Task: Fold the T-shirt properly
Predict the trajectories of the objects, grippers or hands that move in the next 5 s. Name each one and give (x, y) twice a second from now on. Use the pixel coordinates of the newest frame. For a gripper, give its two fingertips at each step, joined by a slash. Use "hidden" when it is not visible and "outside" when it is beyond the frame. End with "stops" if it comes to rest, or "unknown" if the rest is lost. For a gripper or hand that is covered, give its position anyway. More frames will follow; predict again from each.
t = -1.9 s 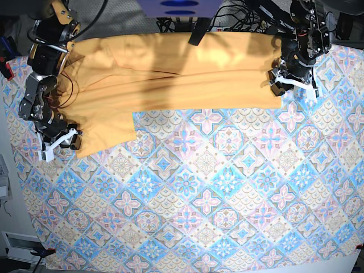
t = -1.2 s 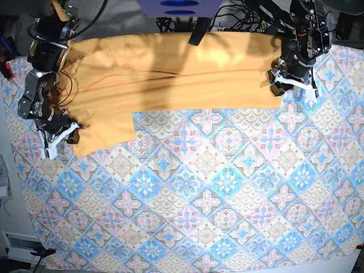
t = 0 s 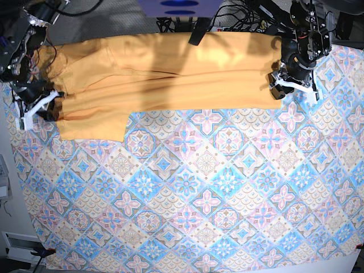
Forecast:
robot's right gripper: (58, 112)/(55, 112) (74, 124)/(67, 123) (71, 133)/(64, 131) (81, 129)/(75, 128) (74, 130)/(74, 130) (55, 114)/(54, 114) (48, 81)/(47, 81) (64, 100)/(64, 100) (79, 92)/(77, 93) (81, 90)/(73, 92) (119, 89)/(113, 92)

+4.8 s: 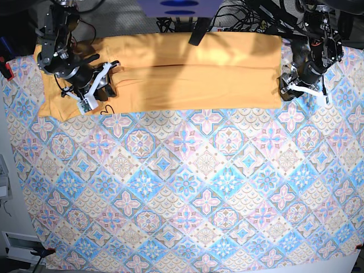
yellow T-shirt: (158, 73) (158, 73) (158, 73) (166, 75) (178, 78) (179, 81) (159, 80) (153, 80) stops
robot's left gripper: (285, 90)/(276, 94) (277, 79)/(269, 84) (268, 79)/(259, 82) (258, 80)/(256, 80) (289, 97)/(288, 98) (270, 108)/(268, 109) (224, 96)/(222, 97) (205, 96)/(203, 97) (194, 103)/(192, 103) (185, 97)/(179, 97) (231, 103)/(217, 102)
robot's right gripper: (113, 89)/(106, 92) (119, 89)/(112, 92) (122, 88)/(115, 92) (122, 88)/(115, 91) (121, 89)/(115, 92) (121, 92)/(114, 96) (109, 96)/(102, 99) stops

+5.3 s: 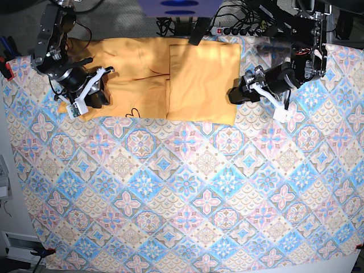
yellow T-shirt: (150, 80) (150, 80) (152, 80) (152, 80) (153, 80) (163, 82) (182, 91) (182, 91) (182, 91) (184, 91) (181, 101)
robot's left gripper: (242, 93)/(228, 93) (232, 80)/(218, 81) (230, 83)/(217, 84) (239, 78)/(225, 78) (222, 82)/(215, 82) (249, 92)/(247, 92) (256, 93)/(254, 94) stops
robot's right gripper: (108, 96)/(101, 99) (107, 96)/(101, 99) (95, 95)/(88, 97) (95, 95)/(88, 97) (95, 95)/(88, 97) (73, 92)/(66, 93) (89, 91)/(81, 92) (111, 91)/(98, 93) (114, 92)/(102, 92) (133, 89)/(121, 91) (129, 87)/(127, 87)

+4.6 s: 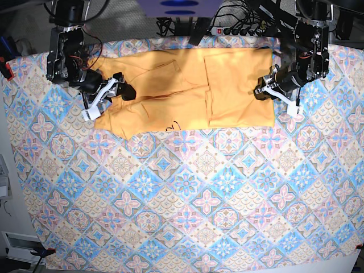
yellow T-shirt: (184, 91) (180, 104) (176, 116) (182, 120) (198, 117) (202, 117) (203, 117) (202, 117) stops
robot's left gripper: (256, 91)/(254, 92) (255, 92)/(253, 92) (235, 111)/(233, 111) (231, 112)/(229, 113) (231, 114)/(229, 115) (226, 114)/(224, 115) (225, 115)/(223, 116) (227, 112)/(225, 113) (231, 113)/(227, 115) (231, 113)/(222, 116) (247, 112)/(237, 116)
robot's right gripper: (134, 90)/(123, 91) (129, 88)/(127, 89) (119, 126)/(117, 126) (132, 133)/(129, 134) (181, 113)/(179, 115) (201, 113)/(199, 115) (220, 91)/(219, 94) (189, 114)/(182, 124) (206, 119)/(199, 128) (180, 138)/(172, 146) (135, 137)/(126, 142)

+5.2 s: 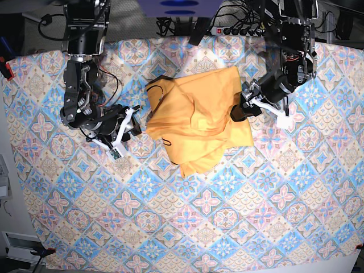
yellow T-shirt: (199, 117) (199, 117) (199, 117) (199, 117) (199, 117) (199, 118) (200, 118) (201, 118) (203, 118) (206, 119) (210, 119)
robot's left gripper: (239, 109)/(229, 112) (236, 108)/(223, 108) (236, 117)/(220, 112) (233, 122)/(221, 117) (238, 144)/(237, 143) (242, 142)/(241, 141) (240, 145)/(239, 144) (241, 145)/(240, 144) (241, 145)/(240, 145) (247, 148)/(246, 147) (257, 147)/(256, 147)
robot's right gripper: (135, 126)/(126, 130) (135, 123)/(126, 128) (136, 123)/(127, 128) (134, 124)/(125, 129) (135, 120)/(126, 125) (149, 119)/(141, 124) (163, 123)/(154, 128) (171, 120)/(169, 121) (200, 94)/(199, 96) (221, 86)/(221, 89) (218, 78)/(219, 84)

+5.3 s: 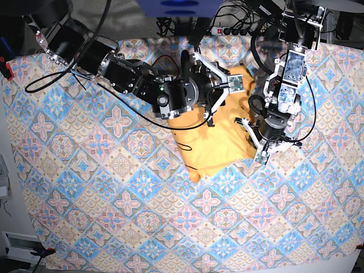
yellow T-shirt: (214, 119) (215, 118) (216, 119) (215, 120) (214, 122) (213, 122) (214, 123) (213, 130) (212, 142) (214, 146) (215, 147)
robot's left gripper: (259, 147)/(258, 147) (267, 142)/(266, 141) (279, 141)/(256, 126) (273, 136)/(242, 126) (240, 109)/(240, 108) (224, 91)/(223, 91) (216, 77)/(215, 77) (227, 101)/(227, 101) (243, 137)/(242, 137) (242, 155)/(241, 155) (279, 119)/(279, 119)
robot's right gripper: (218, 77)/(219, 87) (208, 107)/(205, 116) (197, 110)/(193, 119) (185, 125)/(180, 132) (179, 140)/(177, 143) (184, 163)/(182, 166) (195, 143)/(193, 146) (161, 137)/(159, 140) (140, 119)/(139, 121) (142, 129)/(141, 132) (147, 153)/(145, 155)

